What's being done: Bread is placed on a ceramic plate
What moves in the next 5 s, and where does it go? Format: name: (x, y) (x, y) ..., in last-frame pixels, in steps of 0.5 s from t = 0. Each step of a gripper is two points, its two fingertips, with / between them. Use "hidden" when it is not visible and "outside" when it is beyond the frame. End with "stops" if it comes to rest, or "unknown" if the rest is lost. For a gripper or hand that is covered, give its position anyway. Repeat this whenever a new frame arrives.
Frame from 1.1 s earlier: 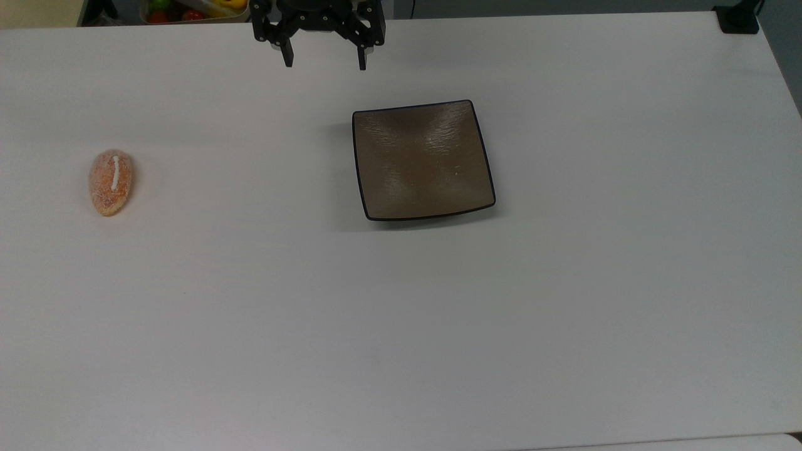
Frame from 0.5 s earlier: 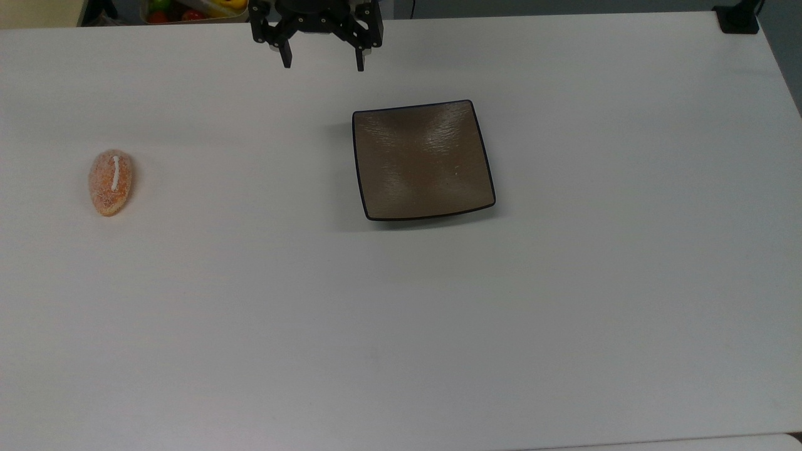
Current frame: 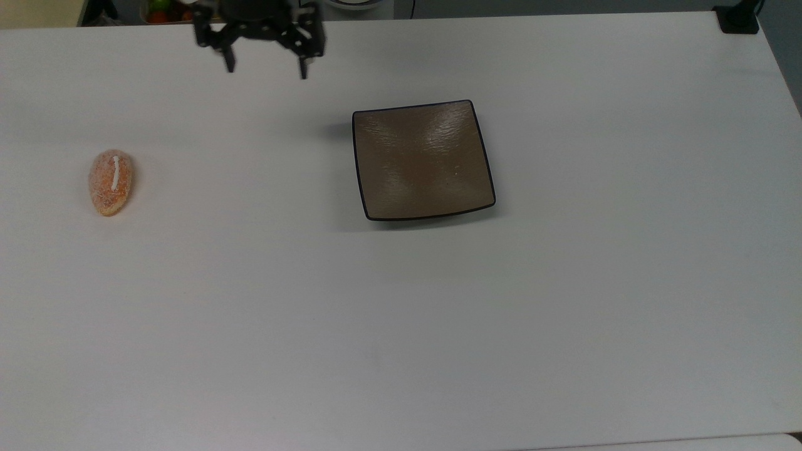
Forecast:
oval bread roll: (112, 183) (112, 183) (112, 183) (112, 183) (111, 183) (124, 183) (175, 179) (291, 171) (403, 157) (439, 153) (433, 162)
gripper: (235, 69)/(302, 75) (124, 98)/(189, 106) (73, 134)/(137, 142) (84, 169)/(143, 175) (92, 173)/(131, 177) (97, 177)/(119, 180) (143, 179)/(167, 182) (283, 167)/(305, 169) (400, 145)/(422, 146) (423, 145)/(452, 146) (408, 142)/(463, 145)

